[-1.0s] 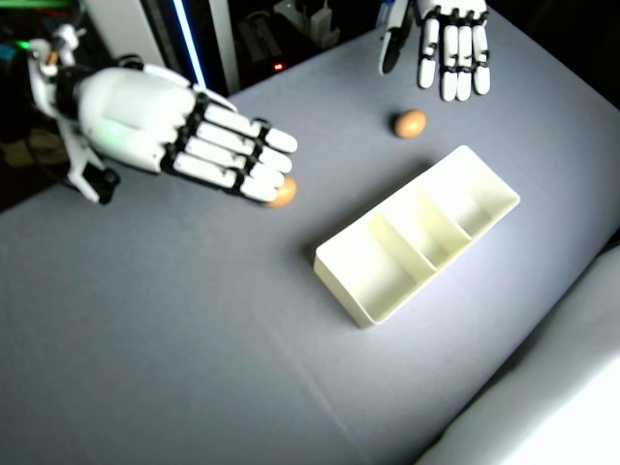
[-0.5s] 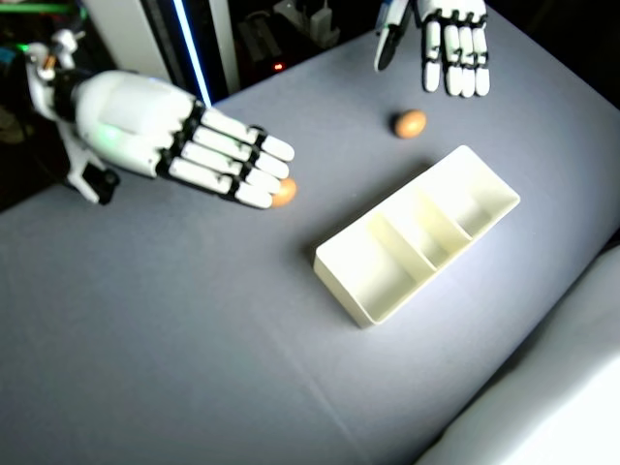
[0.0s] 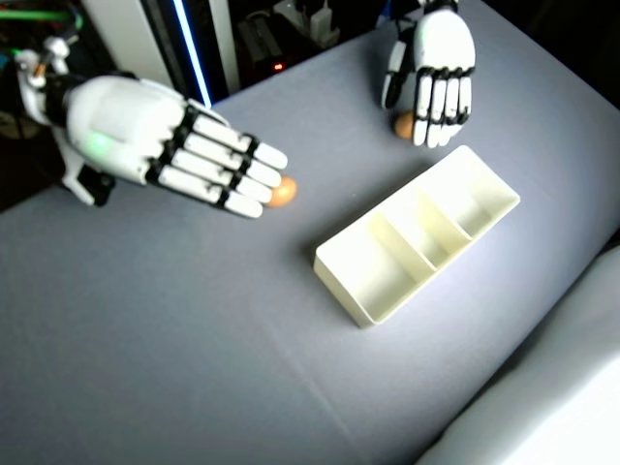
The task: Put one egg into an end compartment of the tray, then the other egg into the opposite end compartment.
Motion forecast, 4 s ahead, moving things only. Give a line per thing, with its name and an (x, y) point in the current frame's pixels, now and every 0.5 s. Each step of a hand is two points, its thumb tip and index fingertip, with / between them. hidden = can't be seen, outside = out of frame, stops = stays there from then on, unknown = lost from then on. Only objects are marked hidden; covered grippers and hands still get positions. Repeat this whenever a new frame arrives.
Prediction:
brown egg: (410, 124) (407, 107) (430, 157) (453, 207) (454, 194) (452, 186) stops
brown egg: (280, 191) (280, 191) (280, 191) (280, 191) (280, 191) (282, 190) (292, 181) (336, 190) (370, 236)
left robot hand: (231, 128)/(285, 163) (232, 131)/(286, 160) (232, 133)/(286, 164) (232, 136)/(287, 168) (250, 153)/(301, 166) (268, 174)/(308, 188) (282, 175)/(316, 190) (324, 184)/(358, 197) (352, 198)/(417, 235)
right robot hand: (387, 108)/(418, 143) (397, 101)/(404, 128) (410, 135)/(448, 172) (424, 169)/(491, 216) (436, 126)/(491, 160) (441, 98)/(470, 122) (443, 85)/(454, 95) (439, 78)/(453, 95) (432, 77)/(455, 104)

